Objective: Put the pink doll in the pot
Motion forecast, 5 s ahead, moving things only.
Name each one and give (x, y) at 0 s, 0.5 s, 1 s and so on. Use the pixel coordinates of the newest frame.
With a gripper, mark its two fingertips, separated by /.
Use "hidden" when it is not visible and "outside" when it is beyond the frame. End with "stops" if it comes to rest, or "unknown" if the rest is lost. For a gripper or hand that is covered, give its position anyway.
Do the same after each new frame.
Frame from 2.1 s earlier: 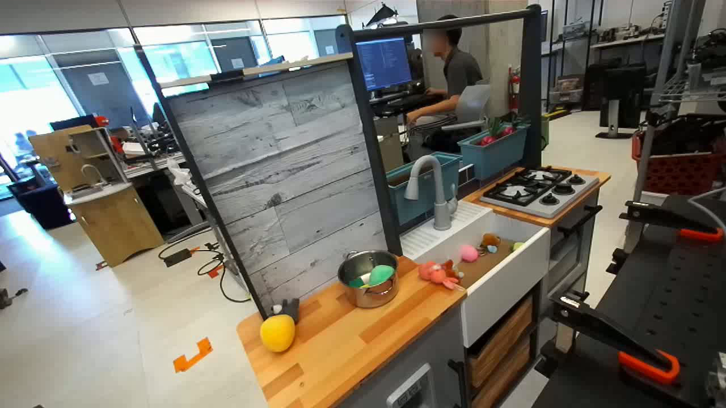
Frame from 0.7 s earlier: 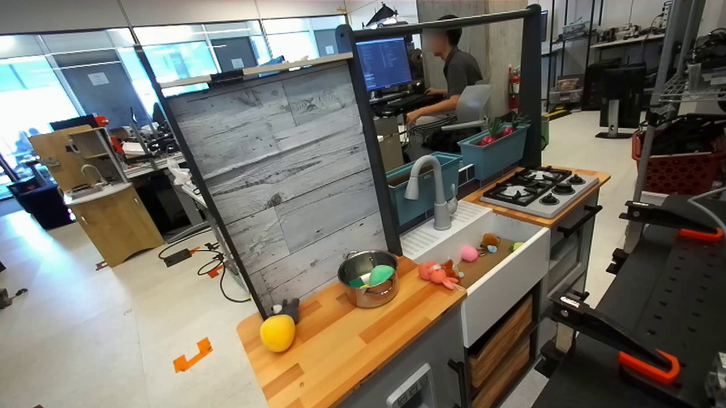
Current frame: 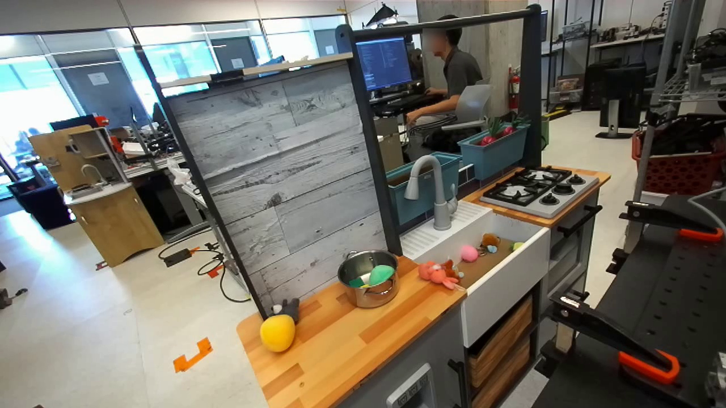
gripper: outside outside outside (541, 20)/(522, 1) (498, 70)/(477, 65) (482, 102)/(462, 104) (465, 126)/(445, 134) (451, 151)/(431, 161) (439, 168)/(421, 179) (451, 202)/(435, 215) (459, 230)/(449, 249)

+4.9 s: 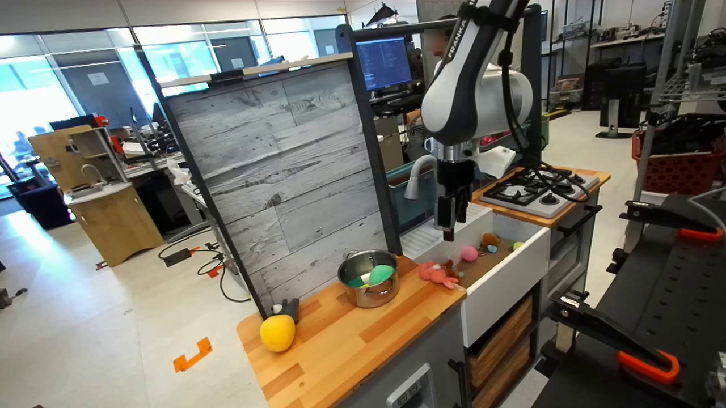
pink plush doll: (437, 274) (437, 274) (437, 274) (437, 274) (437, 274) (434, 270) (428, 257) (431, 222) (410, 211) (381, 205) (369, 180)
gripper: (461, 223)/(450, 241) (455, 246)/(450, 268) (449, 241)/(447, 264) (445, 244)/(445, 267) (440, 249)/(441, 273) (436, 258)/(436, 273) (431, 256)/(431, 259) (434, 222)/(435, 224) (417, 210)/(418, 213) (388, 210)/(389, 212) (368, 181)/(366, 183)

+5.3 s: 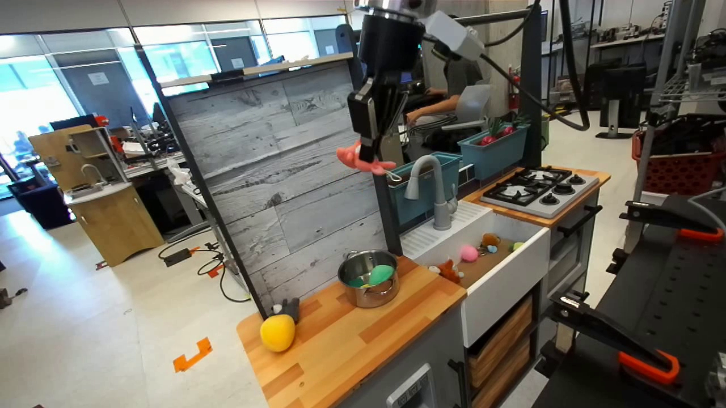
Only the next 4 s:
pink plush doll: (363, 160) (361, 151) (331, 141) (336, 145) (341, 145) (345, 228) (349, 270) stops
gripper: (369, 160)/(366, 162) (369, 149)/(364, 151) (335, 138)/(330, 139) (341, 140)/(335, 141) (346, 146)/(340, 147) (356, 143)/(331, 148) (371, 126)/(320, 138) stops

